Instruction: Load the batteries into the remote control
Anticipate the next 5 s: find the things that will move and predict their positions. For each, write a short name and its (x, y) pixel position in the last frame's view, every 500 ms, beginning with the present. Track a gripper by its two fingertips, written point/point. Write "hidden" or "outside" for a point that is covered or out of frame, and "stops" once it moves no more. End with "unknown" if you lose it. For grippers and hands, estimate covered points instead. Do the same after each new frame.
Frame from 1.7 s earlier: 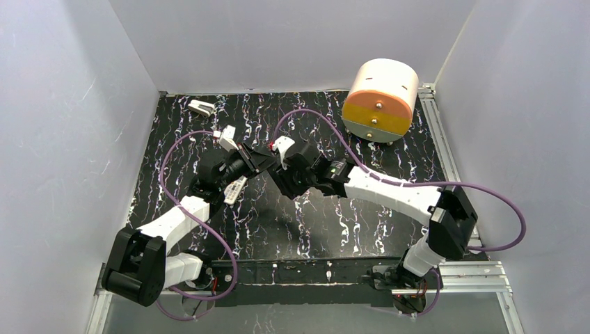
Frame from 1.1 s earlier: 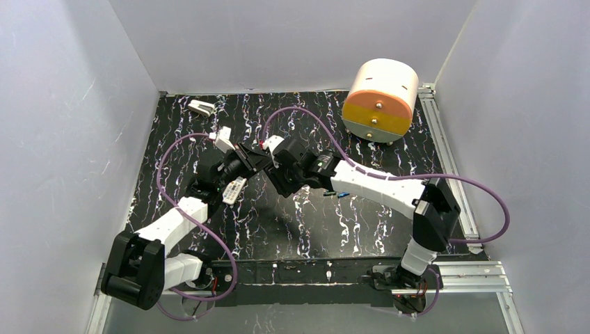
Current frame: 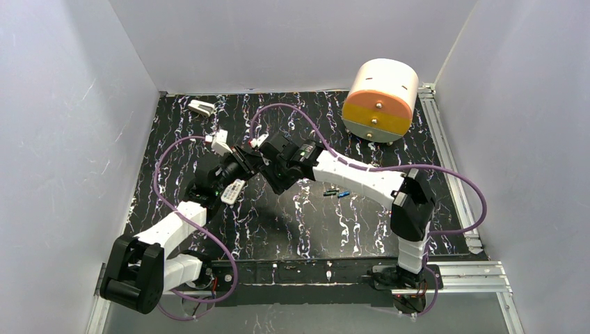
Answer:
black remote control: (272, 176) (276, 178) (280, 181) (280, 184) (279, 184) (278, 182) (296, 163) (311, 159) stops
robot's left gripper: (270, 160)/(271, 160) (277, 165)/(278, 165) (282, 162)/(283, 161) (284, 166)/(284, 166) (284, 164)/(284, 164) (283, 158)/(283, 160) (248, 163)/(266, 157) (227, 178)/(250, 169) (226, 180)/(250, 172) (226, 179)/(250, 172) (226, 183)/(251, 179)
robot's right gripper: (275, 189)/(284, 182) (276, 197)/(292, 184) (288, 191)/(301, 178) (279, 179)/(281, 175) (275, 181)/(276, 178) (275, 179)/(275, 178) (287, 153)/(289, 153) (316, 155)/(319, 154) (316, 162)/(326, 156) (306, 157)/(322, 151) (315, 182)/(331, 180)

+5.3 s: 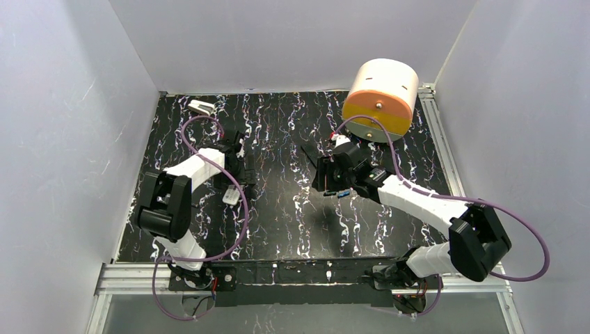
white remote control: (234, 187) (243, 186) (269, 162) (288, 141) (295, 132) (292, 134) (279, 151) (273, 164) (274, 166) (279, 178) (284, 188)
grey battery cover: hidden hidden hidden hidden hidden (292, 145) (284, 159) hidden hidden (289, 186) (292, 192)
robot's left gripper: (229, 189)/(251, 186) (240, 188)/(253, 187) (259, 181)/(269, 180) (294, 137)/(299, 135) (299, 135)/(302, 132) (287, 136)/(298, 130) (272, 141)/(284, 136) (275, 168)/(279, 166) (277, 167)/(279, 166) (275, 177)/(278, 176) (278, 184)/(280, 183)
robot's right gripper: (313, 184)/(328, 183) (311, 183)/(326, 182) (305, 181)/(323, 181) (292, 153)/(297, 155) (283, 147)/(284, 151) (278, 157)/(283, 152) (283, 187)/(291, 174) (285, 183)/(293, 168) (285, 183)/(293, 168) (299, 177)/(316, 166) (295, 182)/(306, 186)

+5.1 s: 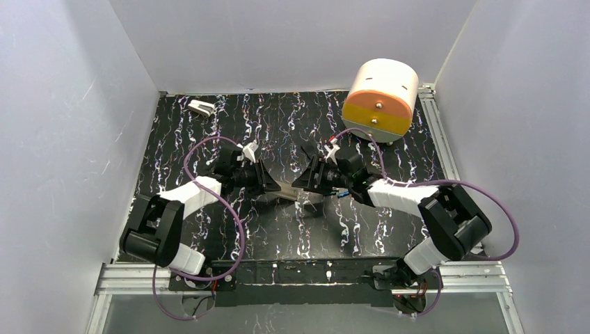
grey battery cover: (293, 194) (293, 194) (291, 195) (291, 195) (292, 194) (293, 193) (294, 192) (310, 196) (314, 197) hidden hidden
robot's left gripper: (278, 190)/(280, 188) (278, 190)/(281, 188) (277, 190)/(279, 188) (276, 189)/(279, 188) (275, 189)/(278, 187) (274, 188)/(277, 186) (273, 186)/(276, 184) (272, 186)/(276, 185) (277, 181)/(280, 181) (283, 188)/(284, 189) (282, 177)/(285, 185)
robot's right gripper: (293, 184)/(304, 188) (288, 192)/(298, 196) (287, 187)/(296, 190) (285, 186)/(294, 190) (286, 183)/(291, 189) (288, 181)/(293, 186) (293, 183)/(299, 188) (300, 189)/(308, 194) (298, 181)/(312, 172) (295, 202)/(296, 192) (289, 202)/(289, 198)

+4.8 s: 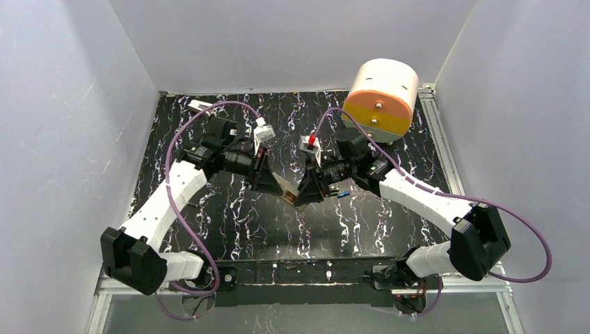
white remote control: (286, 189) (278, 168) (279, 154) (279, 147) (280, 149) (278, 157) (276, 163) (274, 169) stops
robot's left gripper: (282, 189)/(283, 191) (281, 152)/(287, 160) (282, 140)/(285, 140) (283, 136)/(286, 135) (285, 136)/(285, 136) (282, 146)/(284, 147) (280, 153)/(282, 154) (279, 159)/(281, 160) stops
robot's right gripper: (293, 203)/(293, 199) (282, 181)/(283, 177) (281, 159)/(282, 157) (281, 160)/(281, 158) (281, 163)/(281, 161) (298, 151)/(311, 148) (338, 177)/(352, 181) (348, 185)/(357, 189) (345, 189)/(352, 192) (348, 192)/(351, 193) (344, 195)/(351, 196)

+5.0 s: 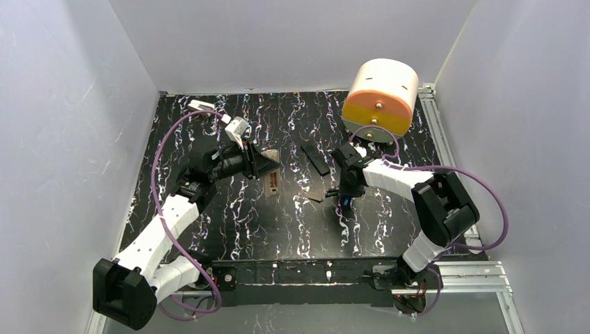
white remote control: (272, 173) (272, 173) (278, 174) (287, 176) (291, 171) stops
blue battery: (347, 201) (347, 201) hidden hidden (302, 165) (299, 166) (296, 167) stops
robot's left gripper: (277, 163)/(279, 164) (277, 163)/(279, 164) (281, 167)/(283, 167) (290, 165)/(292, 164) (292, 161)/(294, 159) stops
robot's right gripper: (344, 195)/(351, 196) (346, 198)/(350, 198) (348, 197)/(350, 197) (327, 169)/(328, 169) (301, 160)/(302, 159) (293, 163)/(295, 162) (293, 166)/(294, 165) stops

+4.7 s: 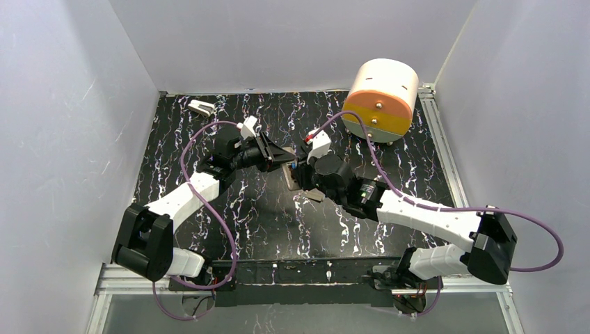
white remote control: (292, 169) (291, 168) (291, 168) (290, 164) (291, 158) (292, 152) stops
blue battery: (294, 169) (293, 169) (292, 169) (293, 166) (294, 161) (295, 155) stops
robot's left gripper: (294, 160)/(295, 157) (294, 158)/(295, 156) (294, 159)/(295, 156) (293, 157)/(294, 155) (291, 148)/(292, 146) (292, 140)/(293, 138) (294, 141)/(295, 140) stops
robot's right gripper: (292, 170)/(298, 167) (292, 170)/(298, 167) (290, 172)/(303, 166) (294, 157)/(312, 157) (305, 151)/(311, 169) (300, 144)/(298, 167) (297, 142)/(294, 164) (294, 144)/(292, 163) (294, 144)/(292, 161) (294, 147)/(293, 160) (301, 144)/(302, 161)

